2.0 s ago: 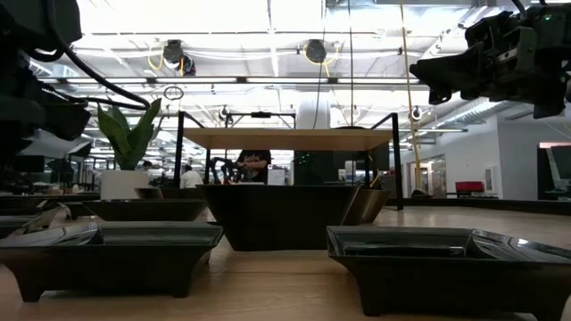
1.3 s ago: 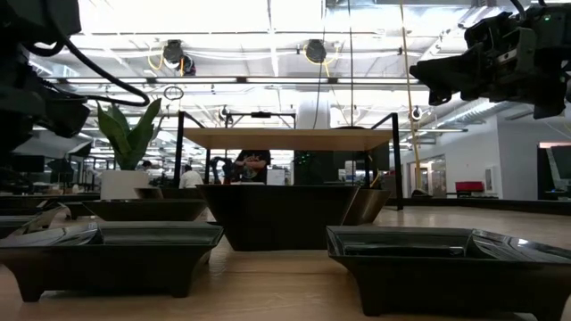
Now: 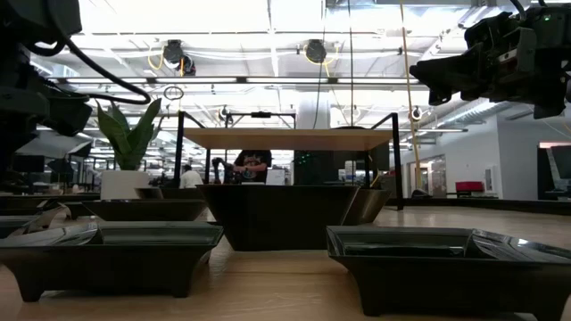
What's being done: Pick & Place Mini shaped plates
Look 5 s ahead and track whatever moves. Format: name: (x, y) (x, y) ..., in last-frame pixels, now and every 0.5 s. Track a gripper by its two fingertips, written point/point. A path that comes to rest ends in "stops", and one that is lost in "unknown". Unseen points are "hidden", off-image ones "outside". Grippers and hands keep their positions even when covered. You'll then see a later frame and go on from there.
black oval mini plate: (9, 222) (9, 221) (32, 192) (122, 120) (240, 56) (289, 40) (301, 42) (301, 41) (301, 41) (307, 43) (314, 44)
robot's left gripper: outside outside (15, 187)/(15, 186) (133, 107)/(133, 107) (236, 36)/(236, 36) (282, 35)/(282, 36) (285, 33)/(286, 33) (286, 31)/(286, 32) (286, 29)/(286, 29) (290, 2)/(302, 3) outside
robot's right gripper: (416, 68)/(411, 72) (416, 68)/(411, 72) (416, 69)/(411, 72) (416, 69)/(411, 72) (409, 67)/(406, 70) (372, 65)/(370, 71) (316, 45)/(320, 52) (313, 51)/(317, 55) (315, 53)/(316, 54) (315, 52)/(315, 52) (319, 48)/(319, 48)

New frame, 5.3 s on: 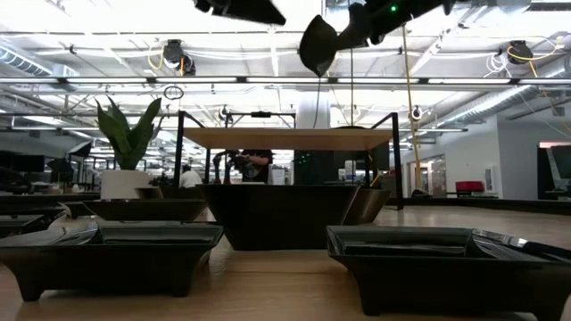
black oval mini plate: (319, 45) (335, 80) (345, 107) (358, 104) (357, 105) (353, 109) (335, 107) (335, 113) (337, 110) (326, 92) (328, 106)
black oval mini plate: (349, 128) (349, 128) (349, 128) (349, 128) (349, 128) hidden hidden (337, 128) stops
robot's left gripper: (270, 24)/(283, 25) (269, 40)/(281, 41) (270, 42)/(282, 42) (270, 42)/(282, 42) (270, 42)/(282, 42) (270, 42)/(282, 42) (272, 42)/(283, 41) (272, 42)/(283, 41) (272, 42)/(283, 41) (271, 42)/(283, 41) (266, 44)/(280, 45)
robot's right gripper: (328, 50)/(328, 50) (343, 93)/(343, 93) (351, 108)/(352, 108) (363, 104)/(363, 104) (362, 108)/(362, 108) (356, 108)/(356, 108) (340, 107)/(340, 107) (341, 116)/(341, 116) (342, 111)/(342, 111) (336, 97)/(336, 97) (344, 115)/(344, 115)

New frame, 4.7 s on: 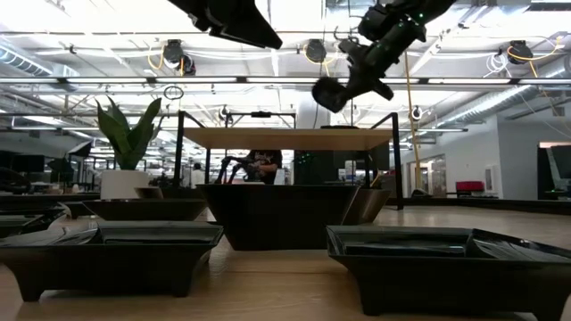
black oval mini plate: (329, 95) (327, 114) (340, 121) (339, 123) (339, 124) (339, 124) (343, 124) (349, 124) stops
robot's left gripper: (267, 43)/(281, 43) (264, 49)/(276, 51) (263, 54)/(275, 58) (262, 59)/(274, 63) (263, 60)/(276, 62) stops
robot's right gripper: (342, 101)/(342, 101) (342, 118)/(342, 119) (356, 106)/(359, 109) (353, 109)/(356, 112) (360, 121)/(361, 119) (352, 113)/(352, 110) (350, 123)/(350, 122) (349, 118)/(349, 118) (347, 112)/(347, 112) (363, 119)/(363, 119) (349, 103)/(349, 103)

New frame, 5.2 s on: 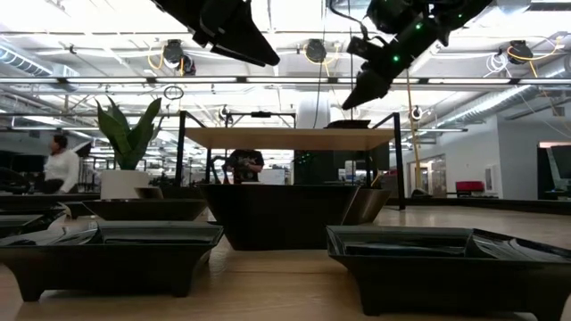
black oval mini plate: (349, 124) (349, 124) (344, 124) (348, 122) (347, 118) (337, 103) (341, 93) (352, 99) (348, 118) (348, 119) (344, 128)
robot's right gripper: (343, 109)/(344, 108) (353, 121)/(354, 118) (358, 125)/(358, 124) (357, 124)/(357, 124) (354, 118)/(354, 118) (347, 109)/(347, 109) (347, 67)/(347, 67) (362, 101)/(362, 101) (363, 117)/(363, 117) (362, 117)/(362, 117) (367, 122)/(364, 119)

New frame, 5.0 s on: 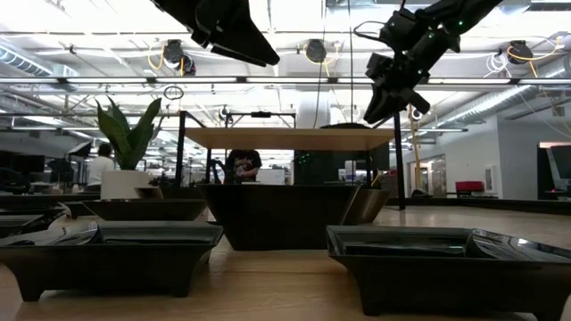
black oval mini plate: (145, 211) (145, 211) (145, 211) (145, 211) (145, 211) (145, 211) (145, 211) (137, 200) (190, 136) (249, 79) (267, 77)
robot's left gripper: (269, 62)/(278, 60) (271, 64)/(279, 59) (269, 64)/(272, 55) (245, 84)/(245, 74) (146, 135)/(144, 120) (113, 208)/(117, 205) (117, 217)/(121, 214) (113, 203)/(113, 202) (186, 117)/(186, 117) (238, 77)/(239, 77) (262, 66)/(262, 66)
robot's right gripper: (367, 122)/(364, 119) (351, 85)/(352, 86) (342, 64)/(336, 71) (353, 56)/(345, 61) (391, 20)/(384, 27) (397, 37)/(390, 44) (398, 37)/(390, 44) (398, 40)/(390, 47) (398, 40)/(390, 47) (384, 38)/(377, 45) (323, 60)/(323, 59)

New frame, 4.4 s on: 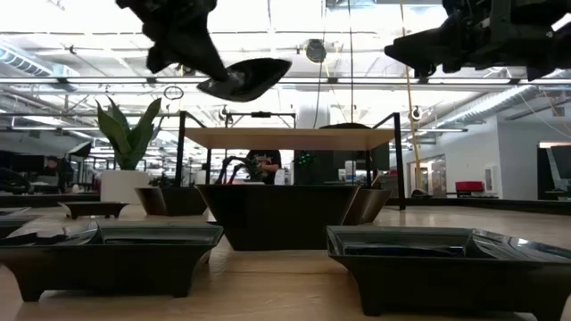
black oval mini plate: (245, 79) (264, 77) (274, 76) (275, 75) (277, 73) (285, 72) (291, 80) (323, 55) (346, 94) (347, 107) (349, 120)
robot's left gripper: (230, 76)/(231, 76) (262, 67)/(262, 67) (261, 63)/(261, 63) (262, 61)/(263, 61) (263, 60)/(263, 60) (274, 50)/(275, 50) (284, 7)/outside (273, 0)/outside (272, 2)/outside stops
robot's right gripper: (391, 42)/(384, 49) (332, 53)/(331, 54) (298, 51)/(301, 51) (289, 69)/(291, 68) (285, 59)/(288, 59) (287, 60)/(287, 60) (292, 66)/(292, 66) (323, 51)/(323, 51) (341, 92)/(341, 92) (340, 112)/(340, 112) (342, 118)/(342, 119)

